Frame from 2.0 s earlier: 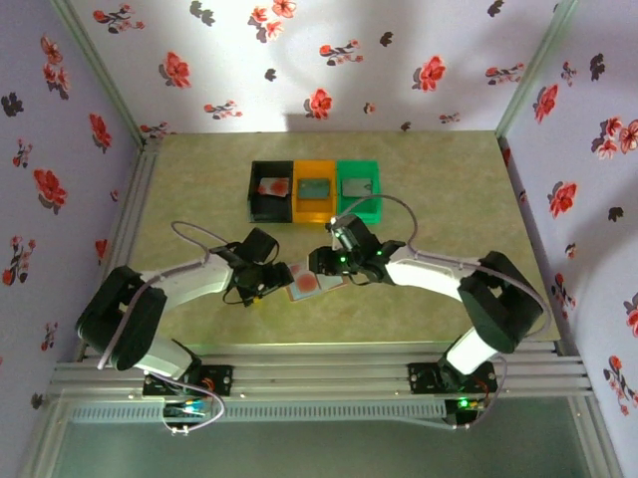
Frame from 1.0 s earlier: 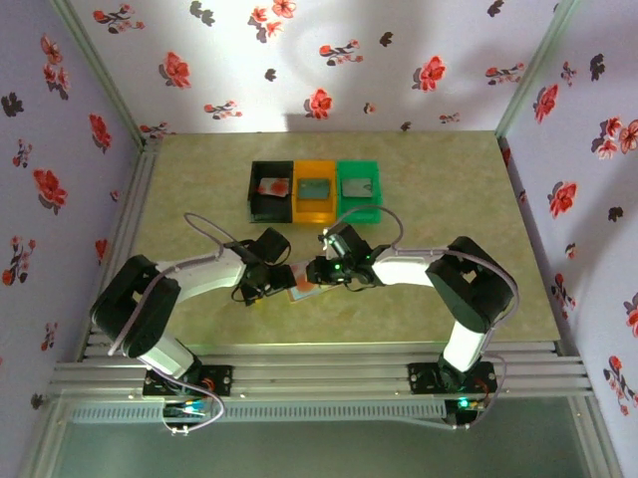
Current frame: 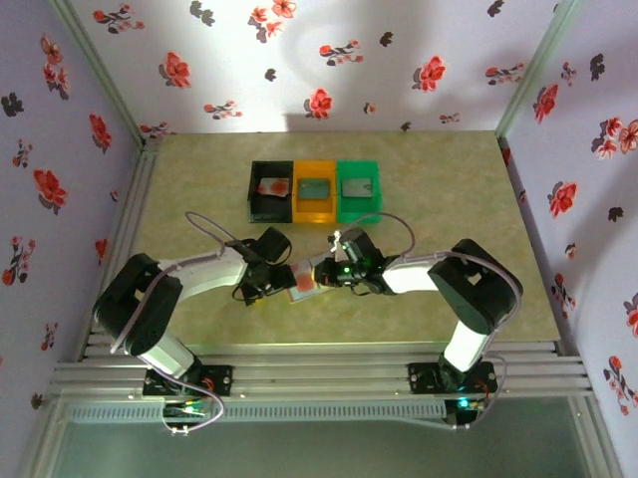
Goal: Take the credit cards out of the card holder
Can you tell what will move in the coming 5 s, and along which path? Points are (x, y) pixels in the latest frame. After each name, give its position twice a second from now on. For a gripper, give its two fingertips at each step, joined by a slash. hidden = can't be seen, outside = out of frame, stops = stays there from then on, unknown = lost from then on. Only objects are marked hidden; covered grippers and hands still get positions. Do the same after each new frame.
white card with red circle: (304, 278) (317, 270) (322, 266) (320, 262) (316, 262) (313, 264) (311, 264) (308, 263) (307, 256) (309, 250) (312, 249)
robot's left gripper: (263, 301)/(290, 290) (263, 301)/(290, 290) (263, 298)/(290, 287) (278, 274)/(300, 263) (290, 260)/(303, 250) (300, 259)/(306, 250) (305, 254)/(307, 249) (308, 252)/(308, 252) (305, 244)/(305, 244) (305, 239)/(305, 239) (301, 241)/(306, 237)
robot's right gripper: (315, 275)/(315, 275) (328, 265)/(328, 265) (331, 261)/(332, 261) (332, 257)/(332, 257) (328, 259)/(328, 259) (324, 258)/(324, 258) (322, 258)/(322, 258) (322, 258)/(322, 258) (319, 258)/(328, 259) (315, 254)/(318, 254) (319, 252)/(319, 252)

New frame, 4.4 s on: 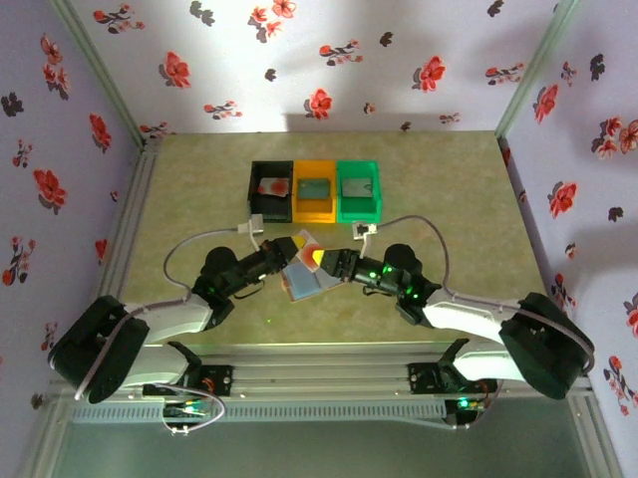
white card with red circle: (308, 250) (311, 249) (316, 254) (311, 277) (308, 280) (302, 261) (289, 226) (277, 197) (273, 186) (272, 180) (272, 176)
robot's left gripper: (305, 240)/(305, 240) (302, 239)/(305, 236) (287, 238)/(300, 240) (292, 269)/(303, 273) (301, 273)/(303, 274) (299, 266)/(299, 266) (278, 219)/(278, 219) (269, 195)/(269, 195) (263, 182)/(263, 182) (263, 170)/(263, 169) (268, 172)/(268, 172)
robot's right gripper: (315, 254)/(319, 254) (317, 252)/(317, 252) (327, 256)/(327, 256) (320, 277)/(320, 277) (319, 280)/(319, 280) (321, 278)/(322, 275) (351, 254)/(367, 245) (374, 241)/(400, 237) (415, 231)/(453, 234) (423, 240)/(462, 244) (424, 241)/(463, 246)

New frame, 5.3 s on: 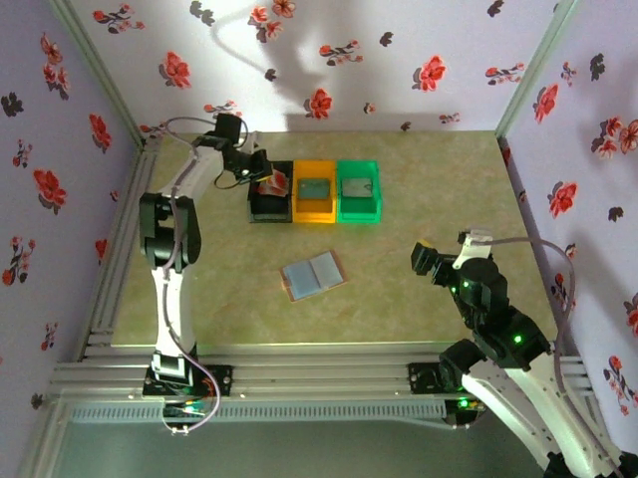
robot's left gripper: (271, 175)/(271, 174) (272, 179)/(272, 179) (270, 182)/(272, 181) (269, 181)/(275, 179) (265, 172)/(274, 169) (259, 159)/(274, 155) (226, 127)/(261, 122) (202, 181)/(239, 179) (188, 234)/(225, 229) (178, 238)/(216, 231) (164, 244)/(200, 233)
robot's right gripper: (423, 241)/(463, 246) (423, 242)/(463, 246) (423, 242)/(463, 246) (423, 242)/(462, 246) (423, 242)/(462, 247) (423, 243)/(462, 247) (430, 242)/(470, 248) (433, 242)/(472, 250) (433, 227)/(475, 235) (450, 217)/(486, 231) (438, 204)/(474, 212)

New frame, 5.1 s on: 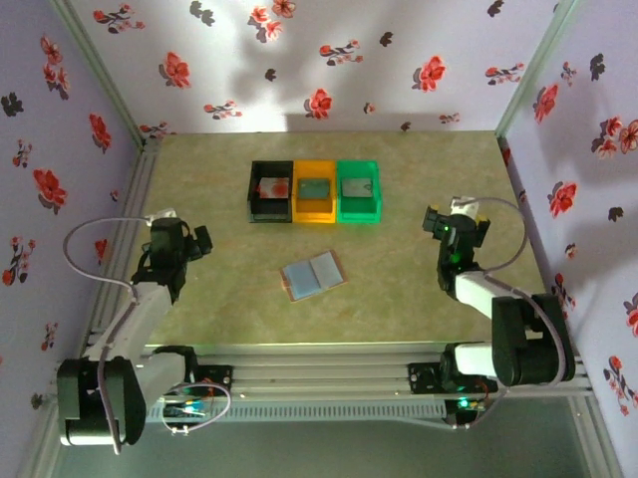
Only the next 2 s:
robot's left gripper: (162, 244)/(197, 232) (151, 247)/(185, 234) (151, 234)/(184, 221) (173, 233)/(207, 227) (166, 225)/(200, 218)
robot's right gripper: (439, 208)/(475, 216) (434, 220)/(467, 227) stops

